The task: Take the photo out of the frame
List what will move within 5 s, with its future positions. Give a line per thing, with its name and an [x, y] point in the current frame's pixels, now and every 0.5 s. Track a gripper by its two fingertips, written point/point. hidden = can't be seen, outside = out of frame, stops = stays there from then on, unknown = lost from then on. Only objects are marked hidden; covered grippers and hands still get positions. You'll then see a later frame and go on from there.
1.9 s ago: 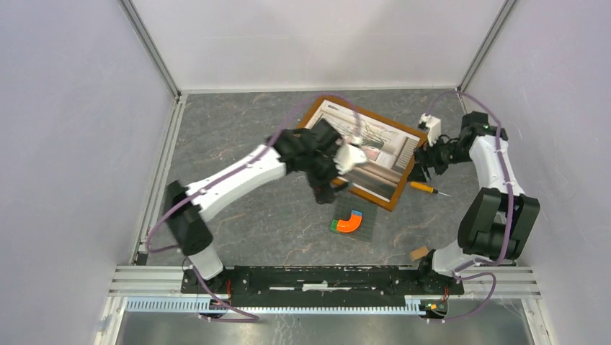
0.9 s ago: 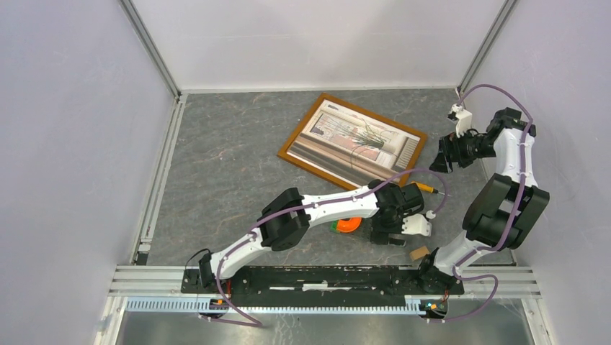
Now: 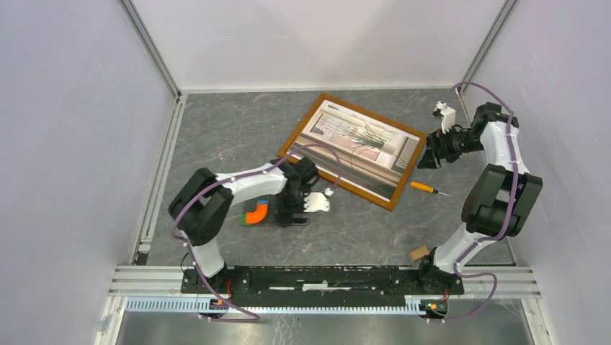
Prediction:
wooden picture frame: [354, 149] [354, 149] [354, 149] [354, 149] [340, 159] [328, 166] [324, 168] stops
grey baseplate with orange curved piece: [263, 210] [245, 211] [227, 212] [226, 213] [226, 213] [226, 213] [226, 213] [226, 213] [226, 213] hidden hidden
robot's left gripper: [286, 204]/[284, 226] [250, 208]/[251, 230] [278, 173]/[289, 193] [274, 178]/[288, 196] [265, 182]/[282, 193] [270, 166]/[287, 174] [276, 149]/[292, 155] [294, 163]/[305, 186] [325, 210]/[326, 234] [334, 215]/[335, 227] [334, 221]/[334, 223]
robot's right gripper: [418, 165]/[432, 157] [410, 155]/[424, 147] [408, 128]/[425, 119] [401, 131]/[417, 125] [391, 146]/[400, 141] [378, 176]/[385, 170] [370, 204]/[376, 198] [380, 159]/[399, 142] [379, 170]/[397, 164] [377, 172]/[394, 168] [371, 184]/[385, 184]

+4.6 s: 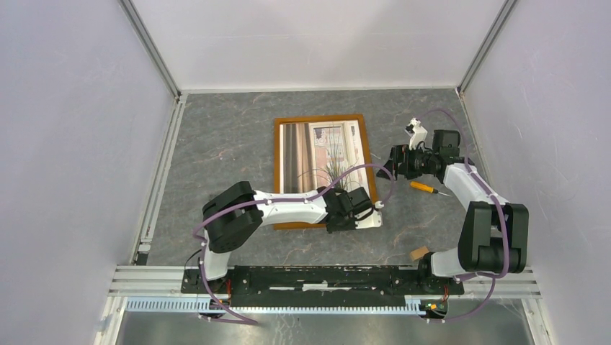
wooden picture frame: [324, 170] [322, 172] [320, 174] [320, 175] [320, 175] [321, 172] [325, 163] [340, 124] [355, 83] [328, 137] [321, 164]
robot's left gripper: [334, 219]/[335, 225] [333, 220]/[334, 222] [330, 224]/[330, 226] [331, 225]/[331, 227] [332, 226]/[332, 228] [330, 213]/[332, 231] [306, 158]/[320, 180] [253, 121]/[276, 132] [214, 104]/[241, 106] [197, 106]/[223, 104] [204, 120]/[229, 117]
robot's right gripper: [377, 174]/[393, 170] [369, 186]/[382, 188] [361, 185]/[367, 195] [352, 187]/[355, 196] [350, 188]/[351, 195] [349, 191]/[350, 193] [354, 176]/[356, 177] [366, 143]/[369, 143] [381, 103]/[385, 99] [348, 149]/[348, 143] [354, 186]/[354, 182]

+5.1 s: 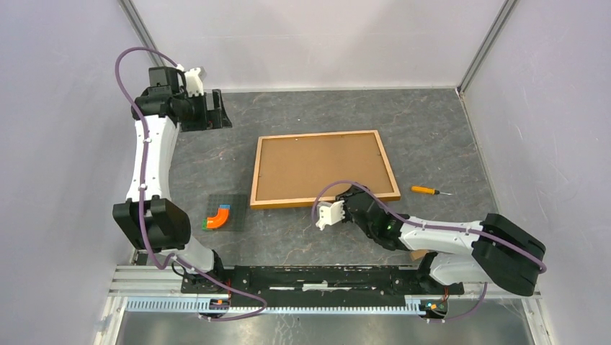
orange-handled screwdriver: [430, 191] [430, 191] hidden [430, 191] [430, 191] [430, 191] [420, 180] [364, 142] [322, 144] stops
robot's left gripper: [206, 127]/[230, 125] [206, 136]/[231, 137] [229, 149]/[250, 158] [246, 156]/[263, 170] [257, 156]/[271, 172] [256, 157]/[271, 173] [252, 136]/[271, 150] [266, 122]/[285, 130] [299, 149]/[314, 151] [310, 153]/[318, 154] [315, 155]/[317, 155]
robot's right gripper: [352, 191]/[352, 184] [348, 227]/[343, 203] [351, 194]/[355, 169] [415, 187]/[424, 167] [435, 186]/[441, 167] [437, 196]/[439, 186] [437, 178]/[437, 178] [375, 137]/[375, 137] [326, 148]/[326, 148] [318, 154]/[318, 154] [318, 156]/[318, 156]

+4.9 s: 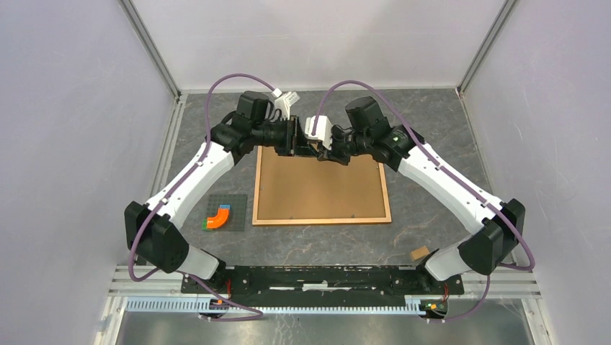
orange-handled screwdriver: [319, 148] hidden hidden hidden [253, 165] [250, 179] [253, 183] hidden hidden hidden hidden
robot's left gripper: [314, 154]/[318, 154] [299, 155]/[302, 155] [273, 165]/[276, 166] [264, 162]/[267, 163] [259, 165]/[262, 166] [252, 182]/[254, 184] [256, 183]/[259, 186] [257, 183]/[259, 185] [258, 184]/[260, 187] [259, 186]/[260, 189] [262, 191]/[263, 194]
robot's right gripper: [318, 155]/[318, 155] [327, 173]/[330, 152] [342, 218]/[340, 198] [338, 224]/[336, 207] [337, 229]/[335, 221] [339, 237]/[337, 225] [349, 239]/[348, 226] [350, 239]/[349, 226] [350, 236]/[349, 225] [350, 235]/[349, 226] [348, 228]/[348, 228]

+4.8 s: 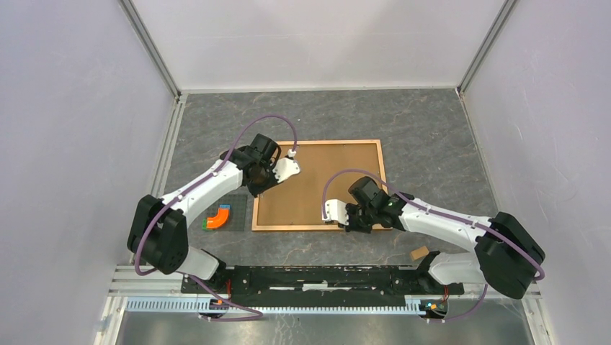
orange-handled screwdriver: hidden hidden hidden hidden [259, 179] [259, 179] [260, 180] [262, 182] [266, 182] [271, 181] [272, 182]
robot's left gripper: [260, 189]/[262, 192] [262, 191]/[264, 195] [269, 189]/[271, 192] [268, 212]/[269, 215] [273, 193]/[275, 196] [265, 179]/[267, 180] [264, 178]/[267, 180] [264, 179]/[267, 181] [268, 187]/[270, 190] [270, 181]/[271, 185] [281, 179]/[281, 183]
robot's right gripper: [349, 228]/[349, 228] [348, 228]/[348, 228] [348, 228]/[348, 228] [352, 233]/[351, 220] [365, 187]/[371, 175] [381, 198]/[391, 194] [386, 191]/[387, 191] [385, 163]/[385, 163] [368, 142]/[368, 142] stops

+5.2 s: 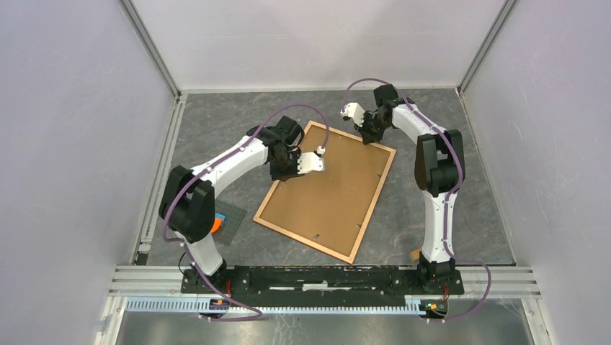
wooden picture frame: [327, 190] [327, 190] [327, 190] [327, 190] [327, 190] [327, 190] [328, 190] [330, 191] [333, 192] [338, 194] [343, 195]
robot's left gripper: [285, 176]/[285, 180] [279, 176]/[279, 180] [276, 183]/[275, 186] [284, 171]/[284, 175] [281, 177]/[280, 180] [278, 180]/[277, 183] [279, 181]/[278, 185] [281, 187]/[281, 190] [283, 191]/[282, 195] [290, 198]/[289, 201] [298, 203]/[297, 206]

